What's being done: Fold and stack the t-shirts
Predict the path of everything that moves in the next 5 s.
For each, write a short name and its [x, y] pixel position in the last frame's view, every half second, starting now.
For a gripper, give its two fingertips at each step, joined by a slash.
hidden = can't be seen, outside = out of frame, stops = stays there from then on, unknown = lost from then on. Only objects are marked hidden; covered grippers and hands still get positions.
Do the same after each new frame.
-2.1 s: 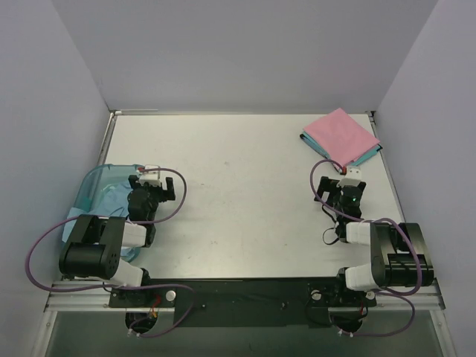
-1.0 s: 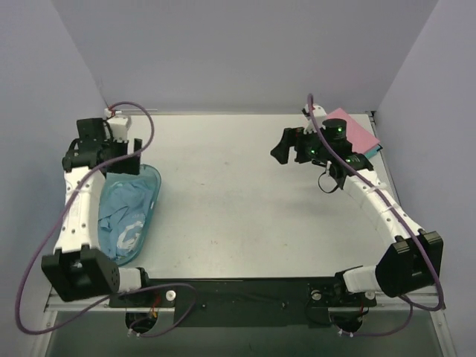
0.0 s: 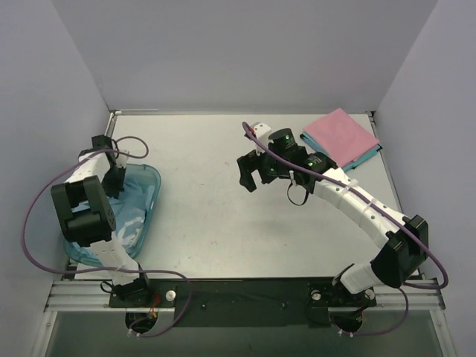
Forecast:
light blue printed t-shirt: [108, 219] [97, 127] [235, 170] [257, 206] [257, 206] [257, 205] [256, 201] [255, 170] [256, 140] [249, 189] [251, 192]
robot's left gripper: [116, 198]/[116, 198] [105, 62]/[105, 62] [262, 142]/[262, 142] [273, 191]/[273, 213] [208, 189]/[209, 204] [203, 186]/[201, 202] [201, 195]/[195, 211] [187, 159]/[187, 159] [154, 105]/[154, 105] [172, 206]/[173, 208] [164, 221]/[167, 236]
robot's right gripper: [240, 182]/[262, 166] [242, 161]/[267, 146] [317, 138]/[345, 146] [316, 179]/[342, 188] [303, 226]/[326, 234] [298, 234]/[317, 243] [301, 237]/[309, 240] [315, 144]/[318, 146] [328, 131]/[330, 132] [299, 243]/[313, 248] [304, 237]/[317, 245]

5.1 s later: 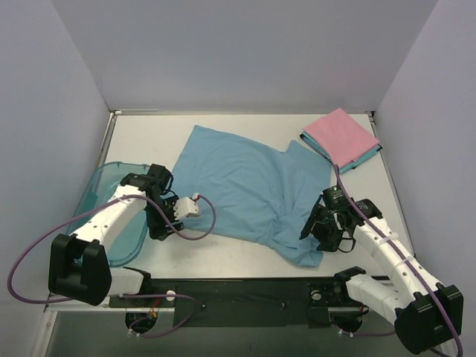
light blue printed t-shirt: [251, 193] [251, 193] [251, 193] [251, 193] [250, 183] [249, 172] [246, 175] [241, 158] [245, 114] [244, 158] [244, 176]
translucent teal plastic bin: [112, 214] [112, 214] [112, 214] [112, 214] [112, 214] [112, 214] [109, 215] [101, 217] stops
robot's left gripper: [162, 222]/[164, 240] [167, 213]/[169, 229] [169, 218]/[169, 218] [169, 217]/[169, 217] [168, 212]/[168, 212] [164, 149]/[164, 149] [168, 192]/[168, 192] [153, 181]/[153, 181] [137, 93]/[137, 93] [171, 196]/[171, 196] [169, 205]/[169, 205]
robot's right gripper: [301, 238]/[316, 248] [303, 236]/[312, 249] [293, 231]/[313, 239] [305, 239]/[315, 244] [306, 226]/[308, 228] [328, 157]/[331, 158] [317, 187]/[320, 188] [297, 165]/[299, 166] [327, 76]/[329, 77] [290, 202]/[300, 201] [295, 209]/[312, 213]

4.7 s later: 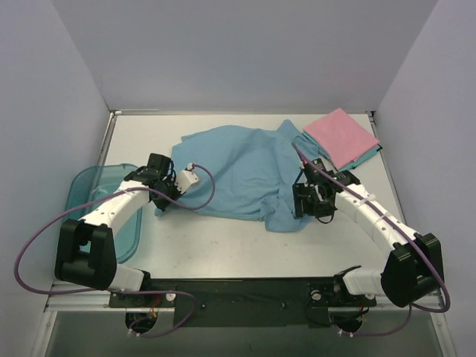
light blue printed t-shirt: [244, 176] [244, 176] [244, 176] [243, 174] [238, 162] [232, 151] [236, 105] [249, 133] [240, 183] [238, 201] [241, 197]
robot's left gripper: [169, 205]/[169, 205] [169, 205]/[169, 205] [168, 204]/[168, 204] [161, 200]/[161, 200] [144, 146]/[144, 146] [147, 129]/[147, 129] [146, 59]/[146, 59] [147, 142]/[147, 142] [160, 223]/[160, 223] [160, 228]/[160, 228] [160, 229]/[160, 229]
robot's right gripper: [298, 217]/[315, 216] [285, 204]/[299, 206] [277, 210]/[286, 209] [292, 203]/[294, 203] [342, 164]/[345, 164] [320, 111]/[323, 110] [345, 24]/[346, 25] [316, 141]/[318, 141] [285, 260]/[292, 260] [296, 251]/[312, 260] [309, 247]/[311, 249]

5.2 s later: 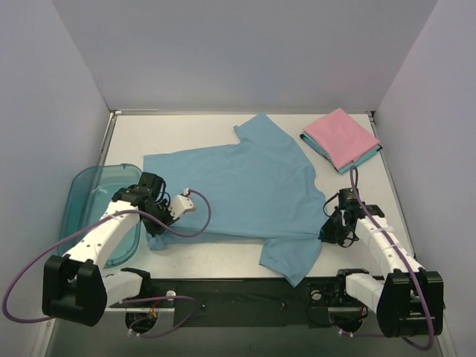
light blue printed t-shirt: [242, 196] [242, 196] [242, 196] [242, 196] [242, 186] [241, 185] [240, 184] [240, 184] [240, 184] [241, 185] [245, 188]
robot's left gripper: [163, 232]/[163, 232] [167, 242]/[167, 242] [168, 242]/[168, 242] [168, 233]/[168, 233] [165, 214]/[165, 214] [163, 210]/[163, 210] [161, 202]/[161, 202] [152, 182]/[161, 194] [165, 217]/[169, 233] [164, 228]/[164, 228] [165, 231]/[165, 233]
robot's right gripper: [320, 238]/[322, 240] [311, 235]/[325, 243] [301, 270]/[314, 279] [306, 257]/[308, 258] [311, 191]/[313, 192] [301, 175]/[303, 175] [297, 173]/[299, 173] [305, 163]/[316, 165] [311, 205]/[323, 208] [322, 204]/[324, 205] [327, 222]/[332, 225]

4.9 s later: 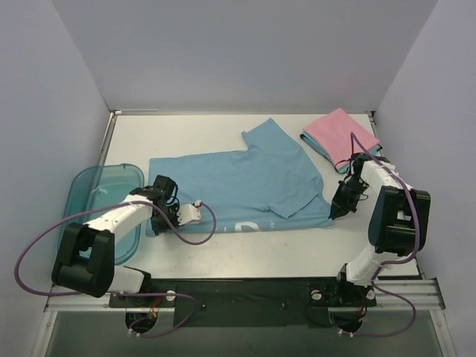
light blue printed t-shirt: [245, 187] [244, 189] [244, 189] [247, 191] [250, 194] [251, 196] [251, 196] [251, 196] [250, 196] stops
robot's left gripper: [165, 231]/[165, 231] [165, 214]/[167, 226] [163, 202]/[166, 213] [160, 209]/[160, 209] [163, 202]/[163, 202] [163, 205]/[163, 205] [162, 205]/[162, 205] [161, 206]/[161, 206] [159, 204]/[159, 204] [154, 204]/[157, 207] [169, 195]/[173, 201]
robot's right gripper: [330, 218]/[332, 219] [327, 218]/[338, 225] [323, 227]/[330, 232] [328, 227]/[330, 229] [334, 238]/[336, 241] [348, 208]/[360, 217] [282, 219]/[292, 214] [281, 221]/[283, 220] [277, 209]/[279, 208] [263, 216]/[273, 211] [306, 221]/[308, 222]

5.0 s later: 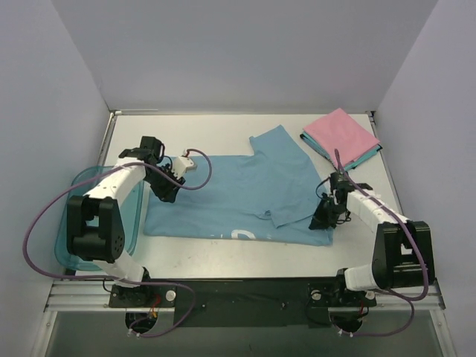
light blue printed t-shirt: [246, 196] [248, 197] [259, 209] [258, 211] [258, 211] [258, 211] [258, 211] [258, 211] [258, 211] [258, 211] [255, 217]
robot's left gripper: [172, 196]/[175, 201] [176, 230]/[177, 233] [186, 248]/[187, 252] [190, 213]/[194, 224] [161, 170]/[171, 176] [162, 168]/[171, 174] [164, 176]/[172, 182] [163, 168]/[173, 177] [168, 171]/[173, 181] [170, 184]/[170, 184] [168, 197]/[168, 197]
robot's right gripper: [309, 226]/[311, 228] [322, 234]/[323, 236] [350, 248]/[350, 250] [355, 202]/[367, 225] [300, 126]/[321, 130] [281, 133]/[297, 137] [279, 132]/[293, 140] [282, 138]/[284, 139] [282, 124]/[284, 125] [285, 130]/[287, 131] [312, 175]/[314, 176]

